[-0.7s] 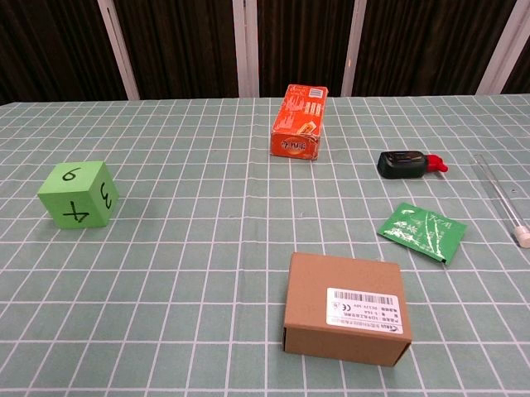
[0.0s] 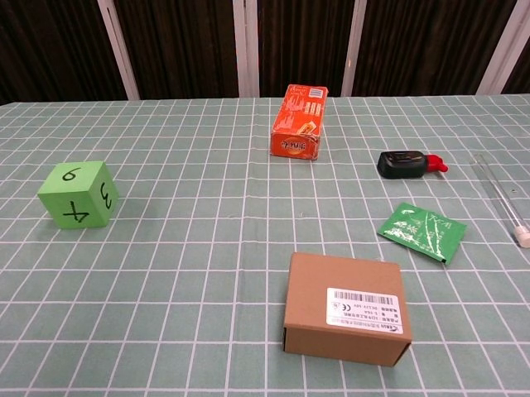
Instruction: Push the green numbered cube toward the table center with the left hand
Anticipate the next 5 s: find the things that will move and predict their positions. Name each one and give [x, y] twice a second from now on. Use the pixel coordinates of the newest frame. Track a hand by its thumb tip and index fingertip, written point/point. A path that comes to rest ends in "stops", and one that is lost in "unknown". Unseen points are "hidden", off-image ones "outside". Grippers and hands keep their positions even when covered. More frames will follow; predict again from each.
green numbered cube: [79, 194] [79, 194] [79, 194] [79, 194] [79, 194] [86, 194] [103, 193] [119, 190] [132, 187] [135, 184] [141, 175]
left robot hand: outside outside outside outside [0, 211]/[22, 196] [10, 213]/[51, 202] [34, 217]/[79, 206] [70, 216]/[112, 205] [108, 213]/[146, 202] [121, 207]/[153, 196] [128, 183]/[157, 174]

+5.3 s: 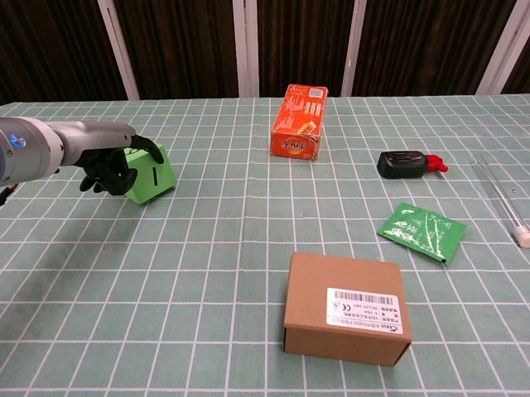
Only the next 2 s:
green numbered cube: [145, 173] [141, 169] [132, 168] stops
left robot hand: [135, 171]/[162, 162] [135, 164]/[159, 154] [140, 165]/[160, 150] [145, 144]/[169, 107] [131, 109]/[163, 50]

